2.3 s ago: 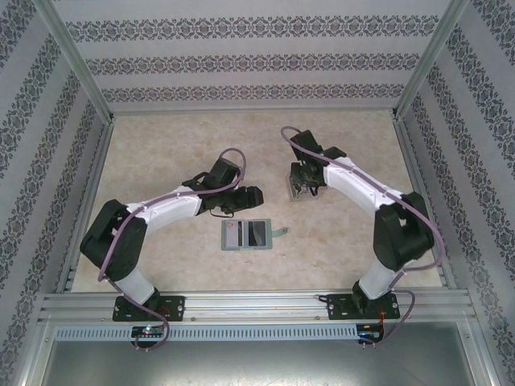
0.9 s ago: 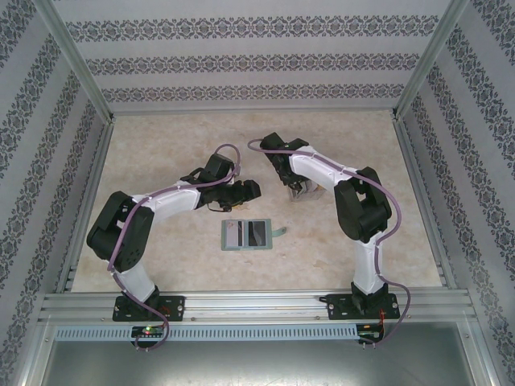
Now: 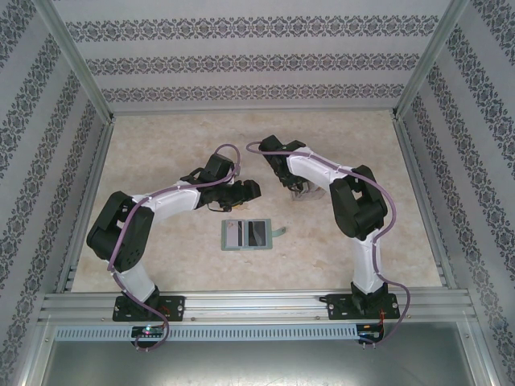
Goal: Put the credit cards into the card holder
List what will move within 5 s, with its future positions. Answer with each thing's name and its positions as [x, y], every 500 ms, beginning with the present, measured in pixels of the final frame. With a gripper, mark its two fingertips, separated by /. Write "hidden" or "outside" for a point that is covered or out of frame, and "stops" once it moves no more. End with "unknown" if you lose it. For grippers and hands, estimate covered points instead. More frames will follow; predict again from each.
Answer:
clear stand with credit cards: [309, 184] [311, 184] [313, 184] [315, 184] [317, 183] [319, 182] [319, 182] [319, 182] [319, 182] hidden [319, 180]
robot's left gripper: [243, 202]/[259, 195] [243, 202]/[259, 195] [243, 202]/[259, 195] [243, 202]/[259, 195] [241, 206]/[257, 199] [241, 204]/[257, 197] [241, 204]/[257, 197] [241, 205]/[257, 198] [230, 207]/[246, 200] [217, 225]/[234, 217] [219, 231]/[236, 223]
robot's right gripper: [300, 179]/[308, 176] [302, 179]/[309, 176] [305, 179]/[309, 177] [307, 175]/[307, 175] [308, 175]/[308, 175] [307, 175]/[307, 175] [307, 176]/[307, 176] [310, 176]/[310, 176] [308, 179]/[314, 178] [275, 215]/[287, 215] [277, 229]/[285, 230]

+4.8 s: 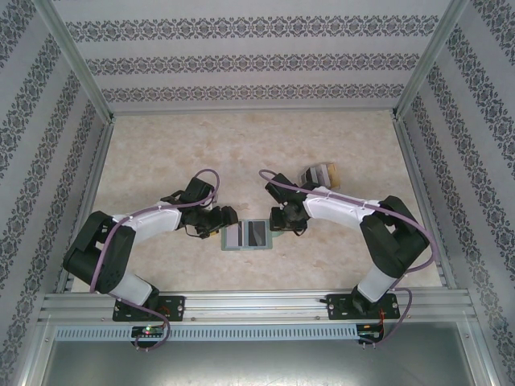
green card holder wallet: [248, 234] [249, 233] [255, 232] [258, 232] stops
robot's left gripper: [219, 231]/[236, 223] [224, 230]/[238, 223] [236, 219]/[247, 213] [254, 226]/[265, 220] [254, 225]/[265, 219] [254, 225]/[265, 219] [243, 218]/[257, 213] [241, 228]/[251, 226] [246, 233]/[253, 231] stops
robot's right gripper: [276, 227]/[288, 228] [277, 231]/[278, 231] [277, 231]/[277, 232] [283, 228]/[289, 230] [282, 230]/[285, 231] [284, 231]/[285, 231] [284, 231]/[284, 231] [281, 228]/[281, 228] [274, 226]/[274, 226] [266, 229]/[266, 229] [264, 228]/[264, 228]

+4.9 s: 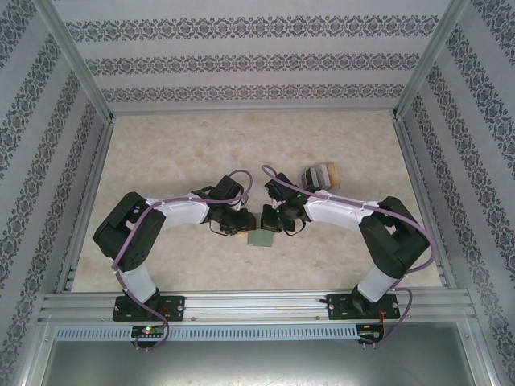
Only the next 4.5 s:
robot's left gripper: [249, 231]/[255, 229] [249, 231]/[255, 229] [249, 231]/[255, 229] [249, 231]/[255, 230] [244, 227]/[251, 226] [225, 216]/[234, 214] [211, 209]/[223, 206] [169, 190]/[198, 184] [134, 190]/[163, 182] [146, 187]/[174, 184]
robot's right gripper: [264, 228]/[264, 228] [264, 227]/[264, 227] [263, 228]/[263, 228] [262, 228]/[262, 228] [258, 229]/[258, 229] [253, 235]/[253, 235] [255, 214]/[272, 214] [361, 192]/[387, 200] [347, 186]/[375, 190] [344, 178]/[372, 183]

